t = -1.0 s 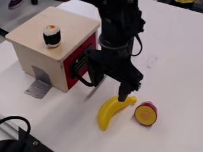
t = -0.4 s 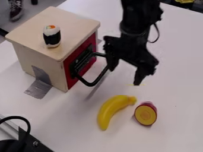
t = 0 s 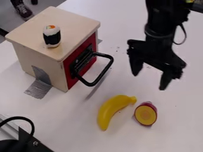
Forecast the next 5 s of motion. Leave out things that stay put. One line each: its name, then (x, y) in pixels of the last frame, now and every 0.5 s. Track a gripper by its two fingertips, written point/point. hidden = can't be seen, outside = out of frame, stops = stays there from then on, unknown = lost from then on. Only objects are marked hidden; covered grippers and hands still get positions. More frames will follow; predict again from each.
purple toy sweet potato half: (146, 114) (146, 114) (146, 114) (151, 111) (156, 109) (158, 108) (159, 108) (159, 108) (158, 109) (158, 109) (155, 112)
black robot gripper: (135, 75)/(162, 89) (140, 96)/(168, 112) (130, 108)/(157, 124) (136, 111)/(154, 122) (141, 115)/(150, 121) (145, 111)/(157, 116) (148, 102)/(171, 110) (149, 96)/(180, 105) (144, 102)/(173, 107) (145, 108)/(173, 113) (141, 116)/(169, 120)

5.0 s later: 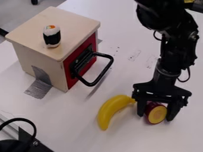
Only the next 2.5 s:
purple toy sweet potato half: (155, 112) (156, 108) (162, 80) (169, 52) (166, 47) (166, 47)
black robot gripper: (141, 116)/(169, 120) (141, 111)/(168, 117) (148, 80)/(175, 90) (158, 52)/(179, 61) (157, 47)/(173, 55) (158, 47)/(173, 56)

